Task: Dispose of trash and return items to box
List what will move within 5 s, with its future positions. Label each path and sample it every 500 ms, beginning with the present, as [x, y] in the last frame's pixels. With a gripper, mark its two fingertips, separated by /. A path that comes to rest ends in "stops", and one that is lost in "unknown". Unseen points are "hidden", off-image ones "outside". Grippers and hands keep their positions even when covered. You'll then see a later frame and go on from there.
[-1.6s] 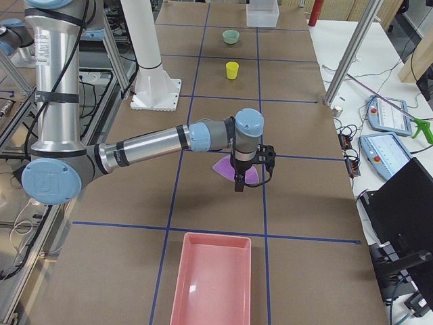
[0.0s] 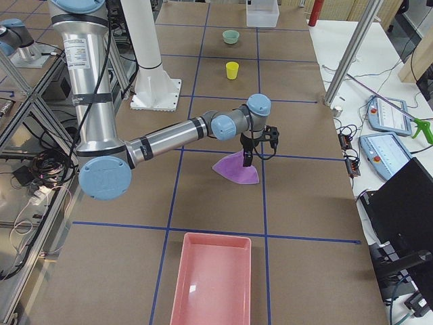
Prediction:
purple cloth: [236, 169] [236, 169] [237, 167] [240, 163] [243, 158] [243, 167] [242, 181] [233, 218] [222, 255] [210, 293] [206, 302]
pale green bowl: [231, 37] [231, 37] [231, 37] [231, 37] [231, 37] [231, 37] [231, 37] [231, 37] [244, 24] [258, 10] [262, 4]
robot's left gripper: [250, 3]/[248, 8] [250, 3]/[249, 8] [250, 3]/[249, 8] [250, 10]/[250, 15] [243, 21]/[242, 27] [236, 30]/[234, 35] [234, 35]/[232, 39] [232, 39]/[232, 39] [238, 31]/[238, 31] [256, 13]/[256, 14] outside
robot's right gripper: [246, 150]/[246, 166] [249, 151]/[248, 167] [245, 157]/[244, 168] [243, 161]/[243, 162] [248, 153]/[248, 153] [249, 155]/[249, 156] [248, 170]/[248, 171] [240, 209]/[241, 209] [219, 262]/[219, 263] [208, 289]/[209, 295] [215, 268]/[217, 293]

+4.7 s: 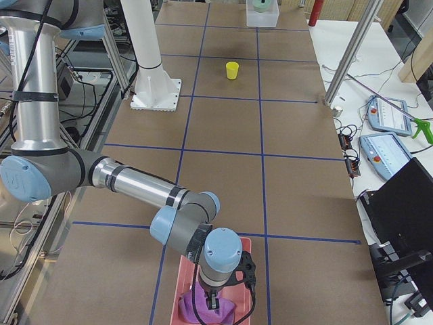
robot's left gripper: [261, 7]/[261, 7] outside [260, 3]/[260, 3] [258, 9]/[258, 9] [262, 10]/[261, 13] [269, 11]/[270, 14] [253, 33]/[254, 37] [234, 48]/[234, 54] [226, 58]/[226, 65] [228, 58]/[228, 65] [232, 61]/[232, 68]
robot's right gripper: [208, 286]/[209, 295] [222, 257]/[224, 287] [236, 234]/[237, 262] [237, 230]/[238, 258] [239, 221]/[241, 248] [245, 198]/[245, 223] [246, 186]/[246, 209] [244, 183]/[245, 206] [243, 182]/[243, 204] stops

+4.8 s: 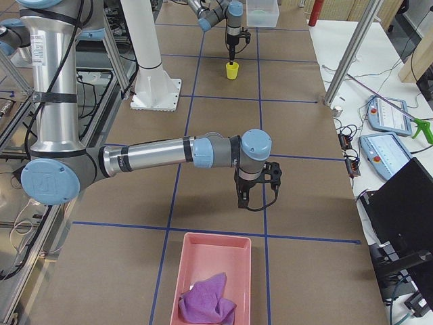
yellow cup: [232, 70] [234, 67] [237, 63] [240, 56] [250, 33] [259, 9] [260, 1] [258, 2] [256, 3] stops
robot's left gripper: [231, 60]/[231, 67] [232, 63]/[232, 69] [233, 66]/[233, 66] [245, 40]/[245, 40] [263, 6]/[263, 6] outside outside outside [253, 1]/[253, 1] [252, 4]/[253, 5] [255, 1]/[258, 3]

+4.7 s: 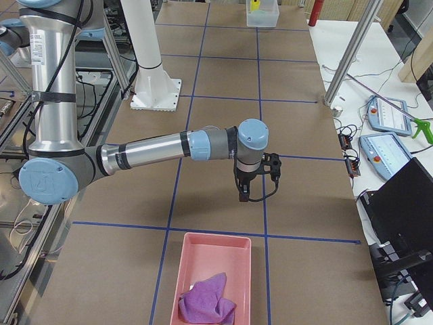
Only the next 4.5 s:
robot's left gripper: [252, 4]/[254, 5] outside/[261, 0] outside [257, 1]/[257, 5] [246, 2]/[245, 7] [243, 3]/[241, 8] [243, 4]/[241, 9] stops
robot's right gripper: [242, 177]/[242, 199] [239, 174]/[240, 196] [239, 179]/[240, 201] [238, 186]/[239, 208] [239, 195]/[239, 217] stops

